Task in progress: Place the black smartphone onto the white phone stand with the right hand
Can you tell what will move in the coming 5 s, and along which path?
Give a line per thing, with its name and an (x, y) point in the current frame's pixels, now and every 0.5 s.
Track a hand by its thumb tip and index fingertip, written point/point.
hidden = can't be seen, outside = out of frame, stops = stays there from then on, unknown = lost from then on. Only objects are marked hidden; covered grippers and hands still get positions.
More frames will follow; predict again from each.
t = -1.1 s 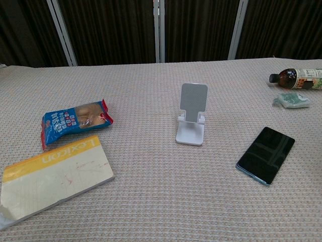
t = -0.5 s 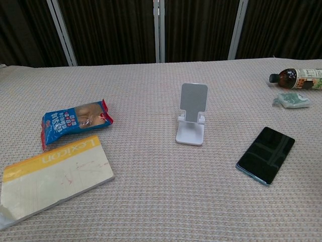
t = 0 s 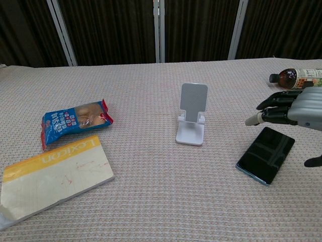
black smartphone: (266, 155) (266, 155) (265, 155) (263, 148) (248, 116) (205, 60) (193, 62) (196, 77) (198, 81) (195, 86) (193, 86)
right robot hand: (305, 164)/(247, 123) (287, 162)/(234, 137) (285, 162)/(243, 141) (280, 156)/(243, 136) (263, 124)/(222, 111) (215, 74)/(180, 72) (204, 79)/(170, 83) (209, 91)/(175, 98) (210, 97)/(177, 102) (211, 102)/(174, 106) (215, 101)/(171, 99)

